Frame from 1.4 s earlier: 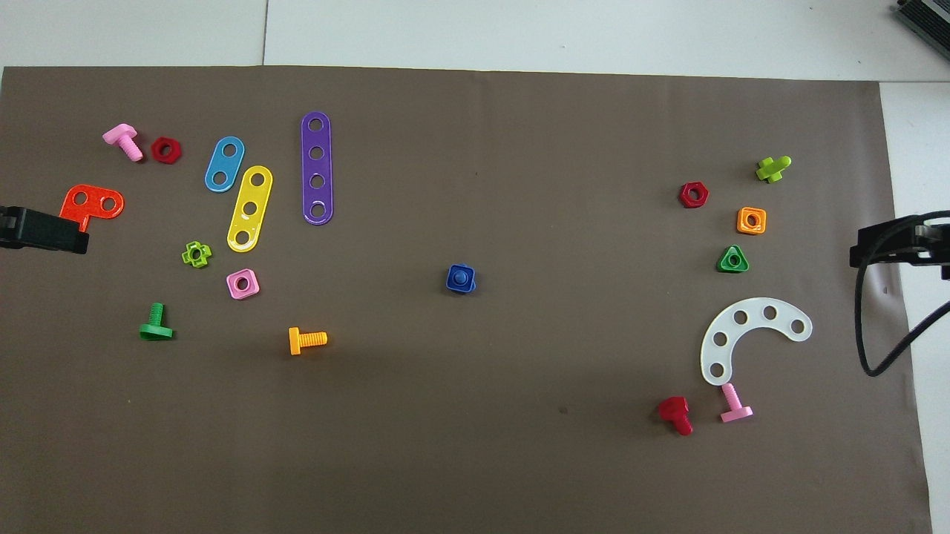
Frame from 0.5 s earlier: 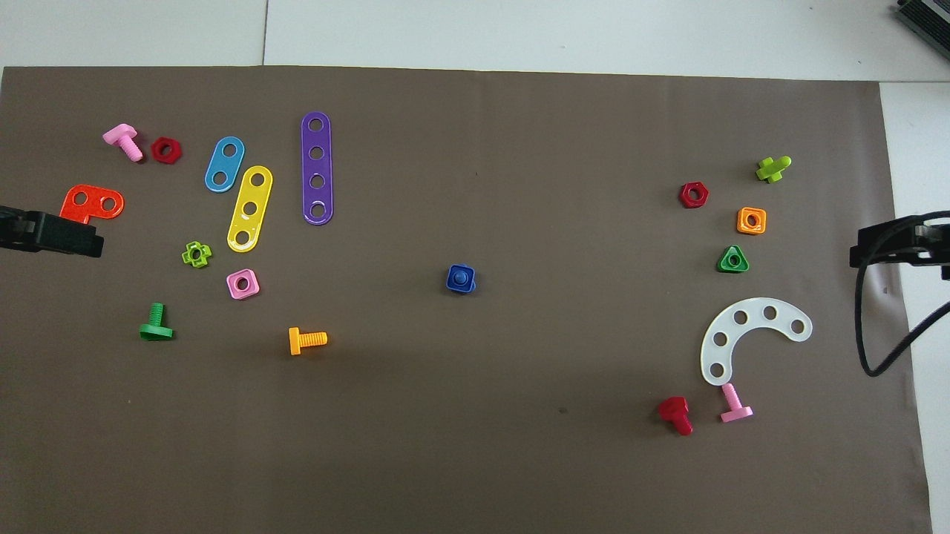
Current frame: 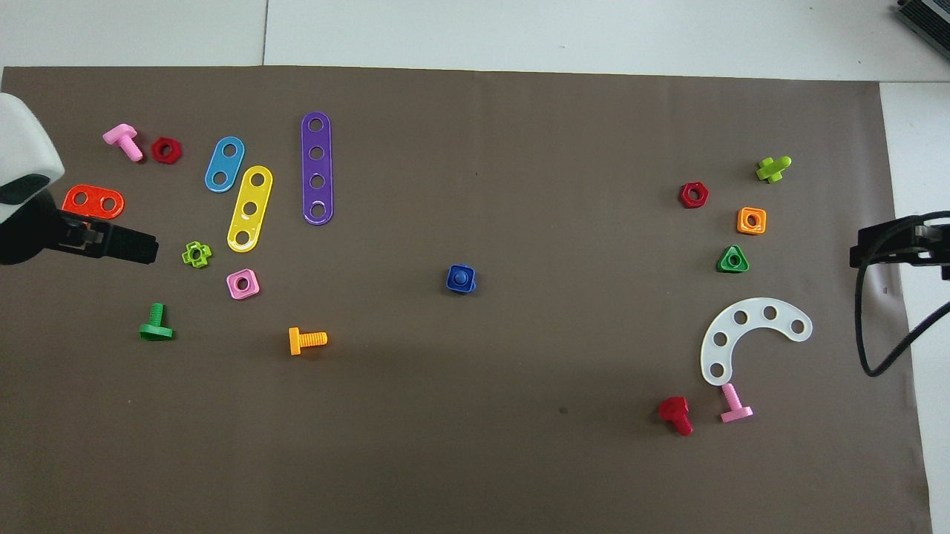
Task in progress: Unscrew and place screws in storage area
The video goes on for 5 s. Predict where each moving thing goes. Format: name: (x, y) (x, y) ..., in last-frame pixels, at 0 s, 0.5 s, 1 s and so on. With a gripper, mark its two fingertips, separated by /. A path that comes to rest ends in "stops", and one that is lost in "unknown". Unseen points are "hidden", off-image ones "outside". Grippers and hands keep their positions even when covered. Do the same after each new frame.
robot's left gripper: (201, 256)/(122, 234) (335, 274)/(270, 243) (428, 275)/(369, 252) (463, 273)/(409, 254) (484, 275)/(433, 260) (484, 279)/(440, 267) (481, 282)/(438, 271) (478, 282)/(439, 272) (471, 279)/(444, 272) stops

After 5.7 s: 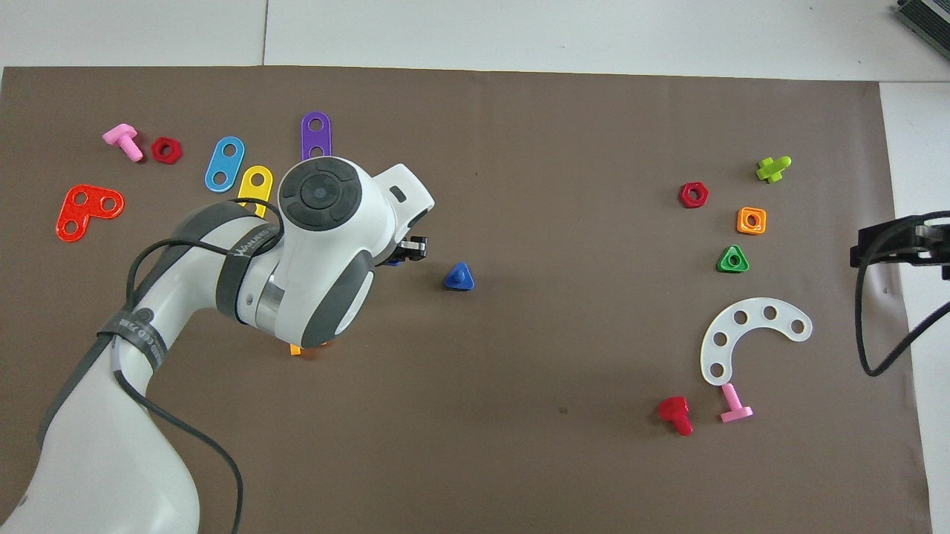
blue square nut: (392, 254) (331, 245) (303, 256) stops
robot's left gripper: (402, 251)/(373, 248) (331, 242)/(304, 242) (310, 255)/(284, 256) (310, 248)/(257, 250) (238, 247)/(178, 246) (128, 248)/(55, 241) (62, 233)/outside (51, 241)/outside (53, 247)/outside stops
robot's right gripper: (945, 268)/(859, 257) (933, 251)/(847, 242) (745, 221)/(670, 215) (552, 224)/(492, 216) (489, 252)/(435, 251) (491, 261)/(447, 262) (480, 265)/(453, 266) (480, 267)/(453, 268) (475, 272)/(449, 274) (472, 272)/(452, 273) (468, 271)/(457, 271)

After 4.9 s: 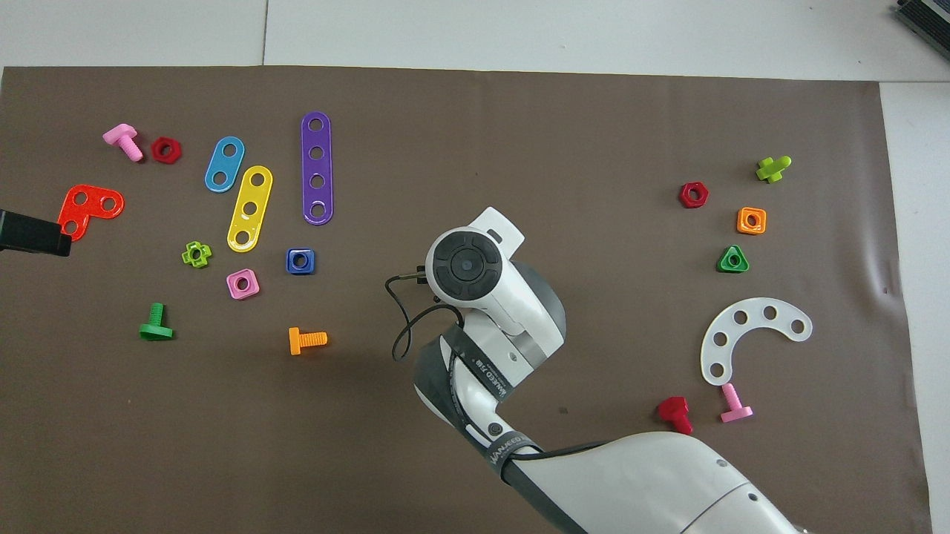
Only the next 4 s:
blue triangular-head screw: hidden (586, 221) (642, 224) (680, 244) (687, 255) stops
robot's right gripper: (467, 272)/(457, 273) (556, 224)/(543, 223) (691, 208)/(679, 207) (689, 246)/(679, 246) (693, 252)/(683, 251) (705, 254)/(688, 254) (749, 233)/(693, 230) (844, 222)/(775, 207) outside/(887, 252)

